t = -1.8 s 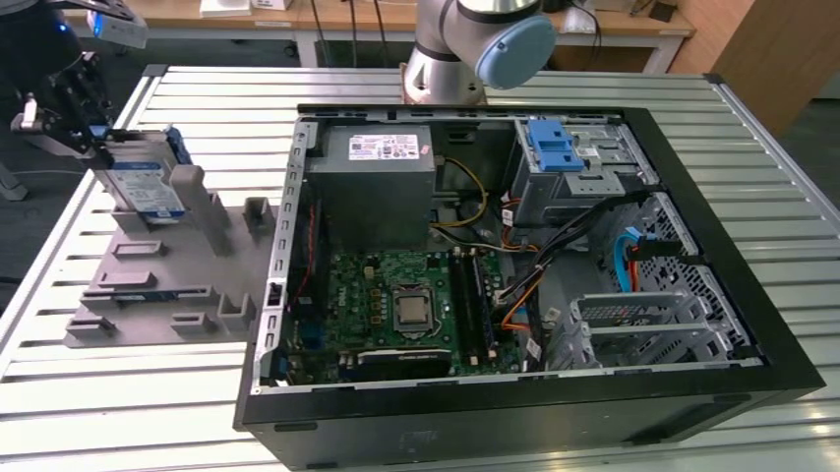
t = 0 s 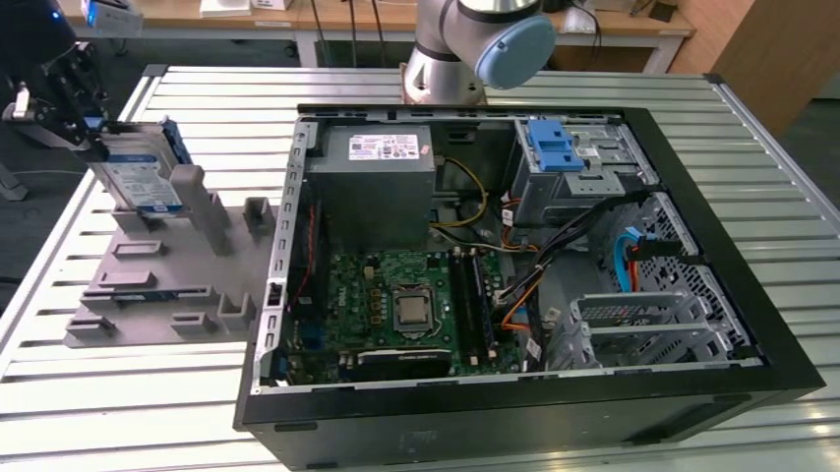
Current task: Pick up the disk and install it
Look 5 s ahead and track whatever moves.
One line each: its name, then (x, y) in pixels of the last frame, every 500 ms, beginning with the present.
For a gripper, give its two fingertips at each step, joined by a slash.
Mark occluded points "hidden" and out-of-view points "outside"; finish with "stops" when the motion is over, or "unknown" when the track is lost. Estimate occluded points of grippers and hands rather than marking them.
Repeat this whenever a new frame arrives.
hard disk in blue caddy: (148, 172) (147, 169) (146, 167) (146, 165) (145, 164) (144, 163) (143, 162) stops
gripper: (110, 146)/(101, 162) (107, 143)/(98, 159) (106, 141)/(97, 157) (105, 140)/(96, 156) (104, 138)/(95, 154) (104, 137)/(94, 153) (103, 136)/(94, 152) (103, 136)/(93, 152) stops

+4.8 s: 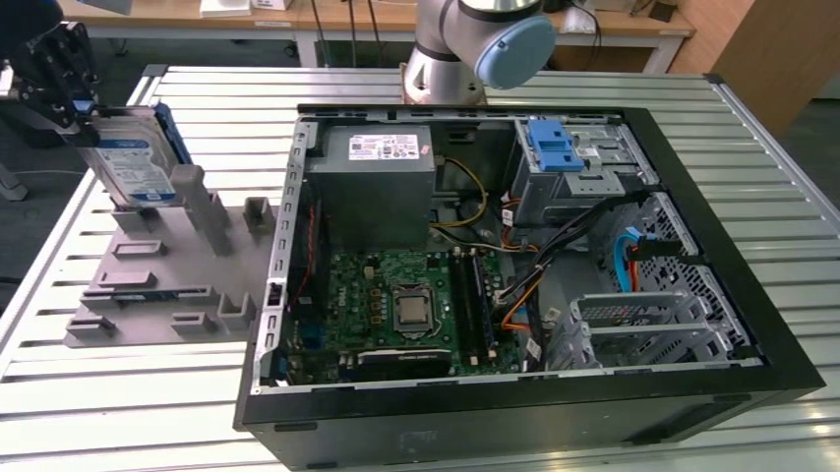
hard disk in blue caddy: (140, 157) (139, 155) (138, 152) (137, 149) (135, 147) (133, 144) (132, 142) (131, 140) stops
gripper: (100, 132)/(91, 147) (99, 128)/(89, 144) (97, 126)/(88, 142) (96, 124)/(86, 140) (94, 121)/(84, 137) (92, 117)/(82, 133) (89, 113)/(79, 128) (87, 110)/(77, 126) stops

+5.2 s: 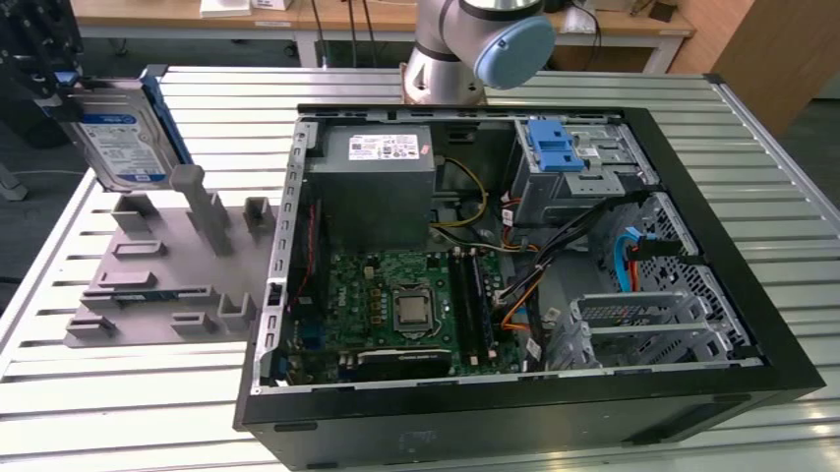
hard disk in blue caddy: (127, 135) (127, 134) (127, 133) (126, 131) (125, 130) (124, 129) (124, 127) (123, 125) (122, 123) stops
gripper: (85, 106)/(75, 122) (84, 105)/(74, 121) (84, 105)/(73, 120) (84, 104)/(73, 120) (83, 102)/(72, 118) (82, 101)/(71, 117) (81, 99)/(70, 115) (80, 98)/(69, 114) (79, 96)/(68, 112) (76, 93)/(65, 109) (75, 90)/(63, 106)

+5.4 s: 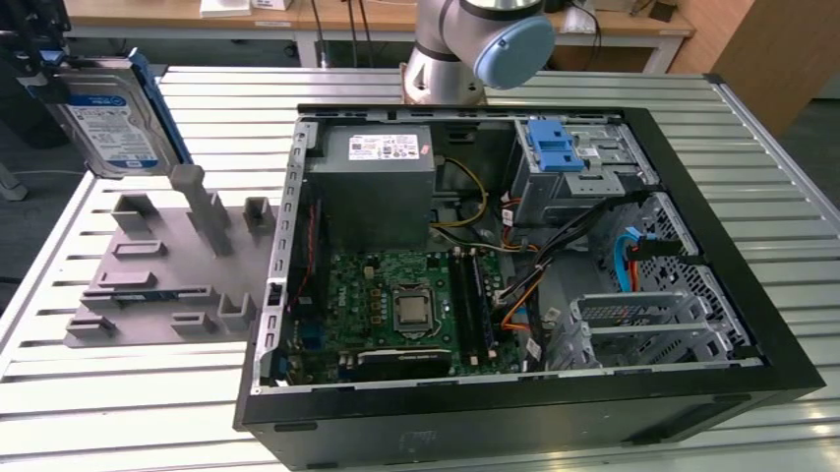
hard disk in blue caddy: (118, 117) (117, 113) (115, 109) (113, 106) (111, 103) (110, 100) (108, 98) (106, 96) (106, 93) stops
gripper: (73, 88)/(62, 103) (71, 85)/(60, 101) (69, 81)/(57, 97) (66, 77)/(54, 93) (64, 74)/(52, 90) (62, 71)/(50, 87) (60, 68)/(48, 83) (59, 65)/(46, 81) (57, 63)/(44, 79) stops

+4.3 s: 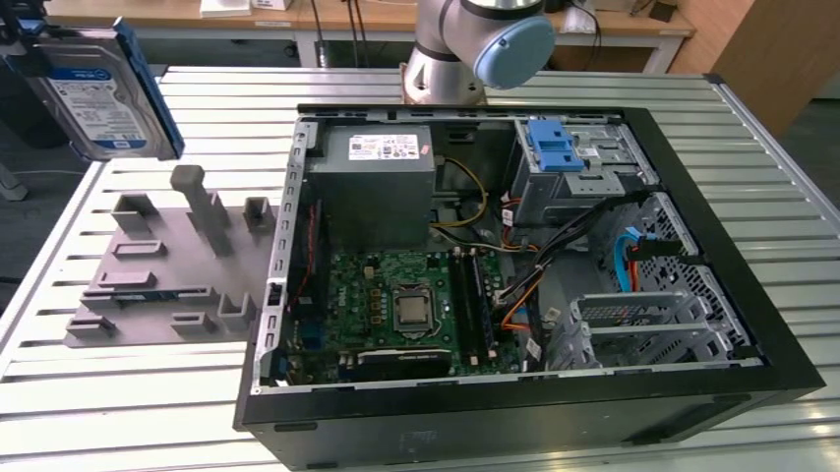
hard disk in blue caddy: (105, 92) (104, 90) (103, 88) (101, 86) (99, 81) (97, 77) (95, 74) (94, 72) (92, 69) (90, 66) (88, 63)
gripper: (56, 62)/(43, 77) (55, 60)/(42, 75) (53, 57)/(40, 73) (52, 55)/(39, 70) (50, 53)/(37, 68) (45, 45)/(32, 60) (44, 43)/(30, 58) (42, 40)/(28, 56) (40, 37)/(26, 53) (38, 34)/(24, 49) (35, 30)/(21, 45)

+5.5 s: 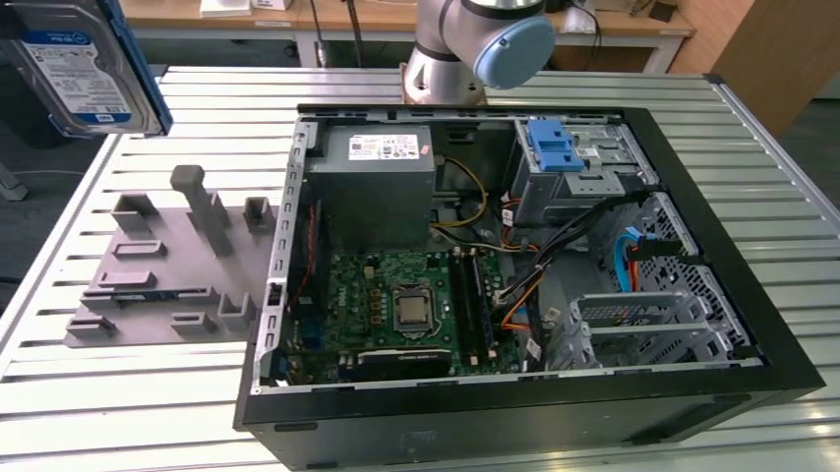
hard disk in blue caddy: (87, 59) (85, 55) (83, 51) (81, 47) (78, 42) (76, 38) (75, 34) (73, 29) stops
gripper: (33, 26)/(18, 41) (30, 21)/(15, 36) (27, 17)/(12, 32) (24, 12)/(9, 27) (20, 6)/(5, 21) (17, 1)/(1, 16) outside outside outside stops

